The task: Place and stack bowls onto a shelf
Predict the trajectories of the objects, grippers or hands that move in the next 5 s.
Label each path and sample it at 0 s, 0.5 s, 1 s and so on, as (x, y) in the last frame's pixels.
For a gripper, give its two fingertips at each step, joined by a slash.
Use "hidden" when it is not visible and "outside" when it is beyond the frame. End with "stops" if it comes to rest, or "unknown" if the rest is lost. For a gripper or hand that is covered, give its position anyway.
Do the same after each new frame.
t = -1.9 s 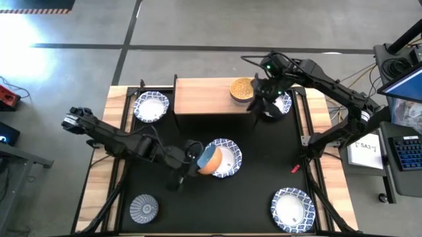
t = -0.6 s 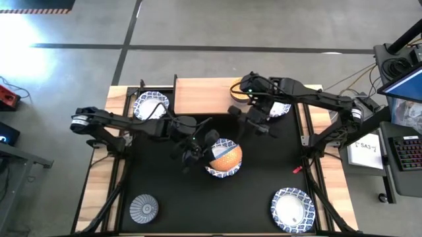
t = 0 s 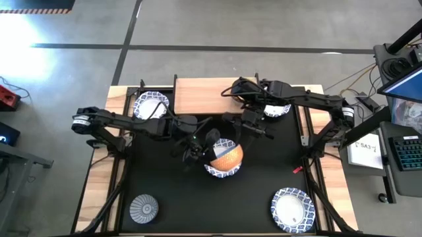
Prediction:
orange bowl with blue interior: (228, 157) (228, 157) (228, 157) (228, 154) (228, 146) (228, 139) (227, 131) (228, 124) (230, 117) (232, 112) (233, 114)
robot's left gripper: (220, 168)/(220, 168) (221, 165)/(221, 166) (222, 164)/(221, 166) (226, 158)/(222, 164) (234, 146)/(228, 157) (232, 134)/(226, 146) (227, 125)/(222, 137) (228, 117)/(224, 129) (229, 110)/(225, 121) (232, 103)/(228, 115) (231, 102)/(227, 116)
robot's right gripper: (243, 149)/(236, 146) (242, 154)/(236, 152) (242, 158)/(241, 157) (241, 156)/(240, 156) (241, 152)/(240, 151) (238, 145)/(238, 145) (235, 140)/(235, 140) (235, 131)/(235, 131) (235, 126)/(235, 126) (236, 125)/(236, 125) (239, 126)/(239, 126)

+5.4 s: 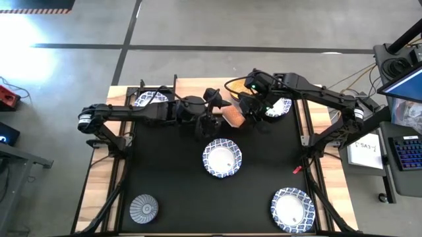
orange bowl with blue interior: (234, 115) (237, 109) (239, 98) (244, 88) (247, 84) (249, 86) (249, 86) stops
robot's left gripper: (230, 102)/(226, 117) (221, 92)/(221, 107) (213, 91)/(214, 106) (213, 91)/(215, 107) (204, 84)/(208, 98) (204, 84)/(208, 98) (204, 84)/(208, 98) (204, 84)/(208, 98) (201, 89)/(205, 104) (185, 126)/(191, 139) (165, 163)/(172, 176)
robot's right gripper: (239, 126)/(239, 126) (239, 125)/(239, 125) (240, 113)/(240, 113) (245, 96)/(245, 96) (244, 93)/(244, 93) (247, 96)/(247, 96) (247, 96)/(247, 96) (247, 97)/(248, 92) (240, 96)/(241, 91) (241, 99)/(242, 95) (244, 106)/(245, 102)

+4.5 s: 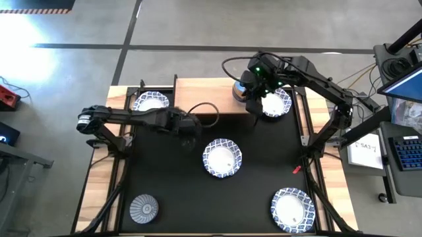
pink bowl with grey striped interior: (144, 209) (144, 209) (144, 209) (144, 209) (144, 209) (144, 209) (146, 212) (160, 203) (190, 177) (210, 162) (217, 159)
robot's left gripper: (185, 126)/(191, 139) (165, 163)/(172, 176) (142, 186)/(151, 199) (135, 192)/(145, 204) (136, 193)/(145, 204) (141, 198)/(147, 206) (143, 200)/(145, 204) (152, 198)/(152, 198) (186, 166)/(186, 166) (209, 146)/(209, 146) (223, 149)/(223, 149)
robot's right gripper: (241, 99)/(242, 95) (244, 106)/(245, 102) (243, 114)/(243, 110) (243, 117)/(243, 113) (243, 117)/(243, 113) (243, 117)/(243, 113) (246, 119)/(246, 114) (249, 120)/(248, 116) (250, 142)/(248, 138) (247, 160)/(243, 156) (241, 161)/(238, 157)

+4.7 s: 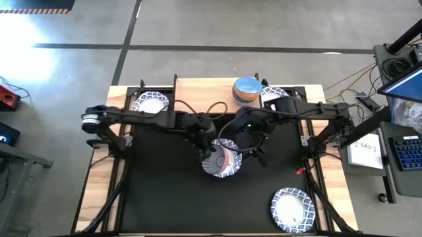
pink bowl with grey striped interior: (215, 160) (219, 159) (223, 157) (225, 157) (225, 158) (224, 157) (224, 157) (224, 155) (225, 153) (228, 153) (230, 152)
robot's left gripper: (216, 151)/(216, 151) (222, 146)/(222, 146) (228, 146)/(228, 146) (231, 148)/(231, 148) (230, 150)/(230, 150) (230, 149)/(230, 149) (230, 150)/(230, 151) (230, 148)/(230, 150) (230, 147)/(229, 153) (230, 142)/(229, 149) (228, 134)/(227, 142)
robot's right gripper: (240, 159)/(237, 155) (243, 162)/(239, 158) (239, 161)/(236, 158) (235, 163)/(232, 160) (236, 164)/(232, 161) (234, 168)/(230, 165) (233, 167)/(231, 166) (233, 166)/(233, 166) (235, 166)/(234, 166) (237, 165)/(237, 165) (241, 166)/(240, 166)

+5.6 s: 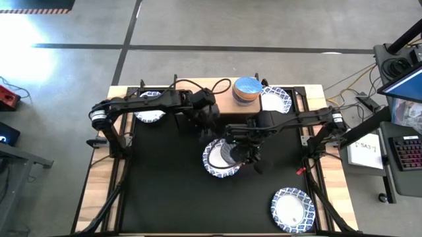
pink bowl with grey striped interior: (233, 153) (240, 113) (246, 87) stops
robot's left gripper: (216, 128)/(217, 137) (214, 127)/(215, 136) (213, 126)/(214, 134) (213, 126)/(214, 135) (213, 126)/(214, 135) (213, 126)/(214, 135) (213, 126)/(214, 135) (181, 122)/(185, 131) (157, 127)/(164, 134) (147, 121)/(156, 124) (152, 100)/(161, 100)
robot's right gripper: (241, 163)/(241, 163) (243, 132)/(243, 132) (246, 94)/(246, 94) (245, 96)/(245, 95) (245, 94)/(246, 93) (243, 92)/(244, 87) (246, 89)/(247, 85) (249, 85)/(250, 81) (252, 85)/(254, 80) stops

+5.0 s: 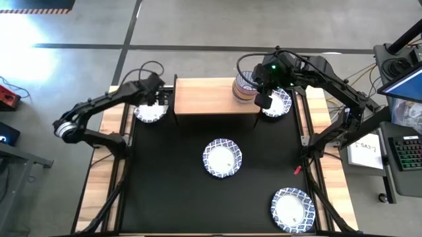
blue and white patterned plate: (151, 107) (151, 107) (151, 107) (151, 107) (151, 107) (150, 107) (149, 108) (148, 96) (161, 76) (189, 79) (196, 86)
robot's left gripper: (152, 100)/(161, 100) (148, 98)/(157, 97) (154, 107)/(163, 109) (150, 114)/(158, 119) (153, 116)/(160, 121) (155, 117)/(160, 120) (156, 121)/(156, 121) (154, 113)/(154, 113) (162, 82)/(162, 82) (194, 97)/(194, 97) (194, 104)/(194, 104)

